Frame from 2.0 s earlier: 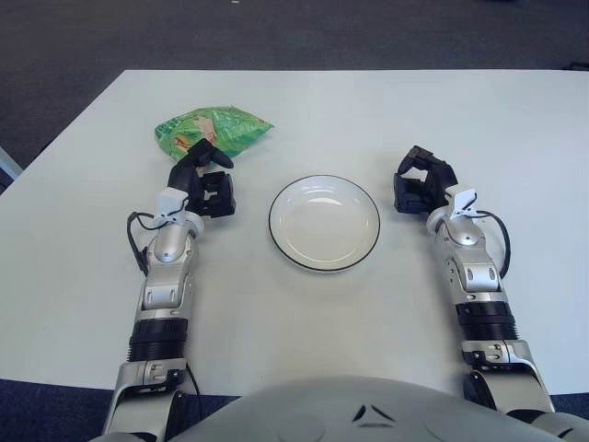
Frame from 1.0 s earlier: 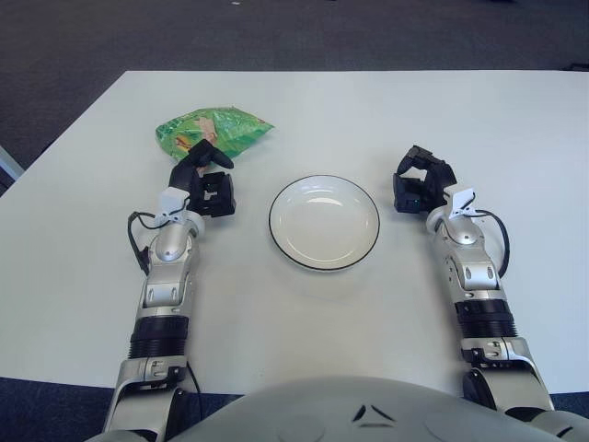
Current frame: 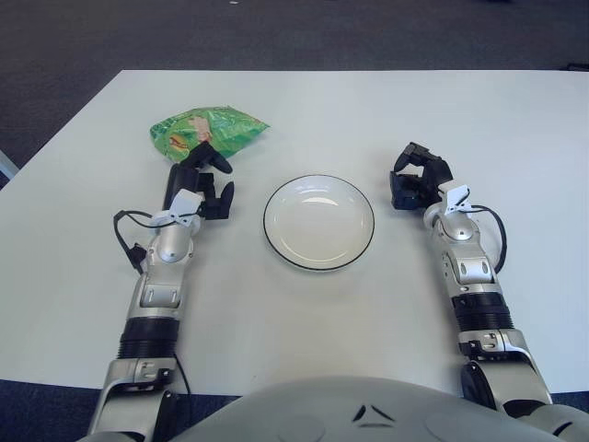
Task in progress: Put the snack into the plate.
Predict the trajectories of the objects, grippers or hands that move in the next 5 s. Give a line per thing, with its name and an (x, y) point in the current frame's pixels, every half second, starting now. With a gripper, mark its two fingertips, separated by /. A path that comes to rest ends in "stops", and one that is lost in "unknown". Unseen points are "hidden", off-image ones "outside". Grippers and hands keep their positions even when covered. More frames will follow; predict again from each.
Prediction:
left gripper: (231, 182)/(230, 171) (215, 199)/(213, 187) (198, 201)/(195, 186) (189, 188)/(185, 171) (177, 163)/(171, 145) (171, 143)/(167, 124) (174, 122)/(170, 102) (168, 109)/(165, 88) (172, 109)/(168, 88) (189, 111)/(184, 91) (208, 112)/(195, 84)

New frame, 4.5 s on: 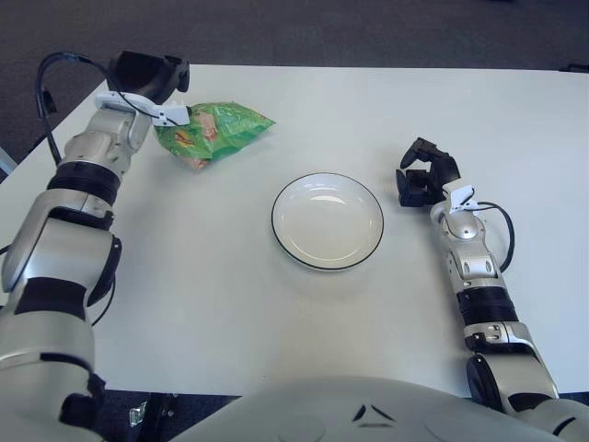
green snack bag: (210, 134) (210, 134) (210, 134) (210, 134) (209, 134) (207, 134) (205, 133) (196, 133) (191, 133) (208, 123) (232, 87)
left gripper: (189, 111)/(184, 91) (208, 112)/(195, 84) (227, 112)/(205, 76) (234, 122)/(209, 91) (231, 137)/(209, 98) (227, 149)/(207, 102) (225, 153)/(206, 105) (220, 152)/(200, 113) (215, 147)/(198, 110) (225, 128)/(216, 102) (231, 102)/(230, 64)

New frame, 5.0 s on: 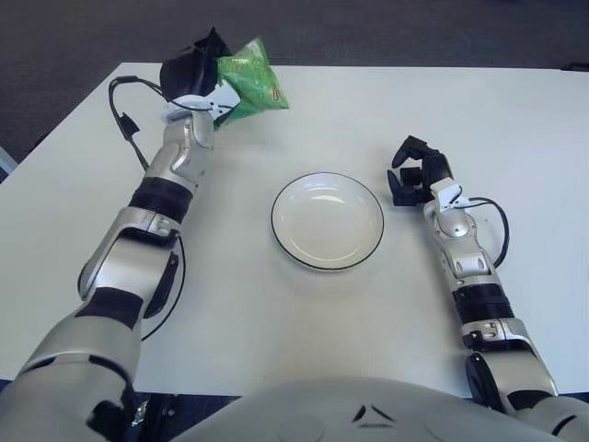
green snack bag: (232, 87) (256, 88) (279, 90) (319, 117) (342, 168) (345, 186) (341, 200) (338, 206) stops
left gripper: (231, 102)/(230, 64) (254, 104)/(258, 64) (278, 106)/(285, 64) (311, 135)/(327, 92) (328, 180)/(350, 146) (335, 195)/(360, 162) (338, 211)/(365, 179) (341, 220)/(367, 186) (331, 221)/(364, 180) (315, 222)/(360, 169) (298, 223)/(355, 159)

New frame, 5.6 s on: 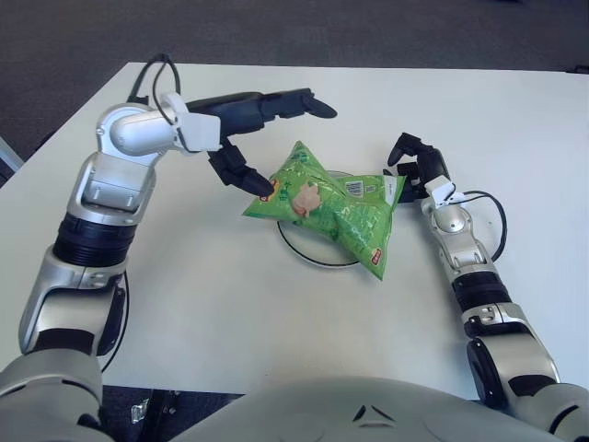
left gripper: (272, 192)/(336, 115) (254, 156)/(282, 57) (241, 116)/(221, 31) (208, 120)/(199, 71) (207, 149)/(213, 119) (210, 158)/(216, 131) (214, 166)/(219, 144) (215, 171)/(221, 154) (208, 159)/(216, 155) (207, 162)/(214, 155) (203, 165)/(212, 157)
right gripper: (385, 169)/(389, 165) (385, 169)/(390, 166) (386, 170)/(391, 165) (385, 170)/(391, 165) (385, 170)/(390, 165) (394, 167)/(398, 164) (404, 164)/(406, 162) (414, 161)/(414, 160) (428, 156)/(423, 153) (422, 175)/(430, 148) (420, 173)/(427, 147)

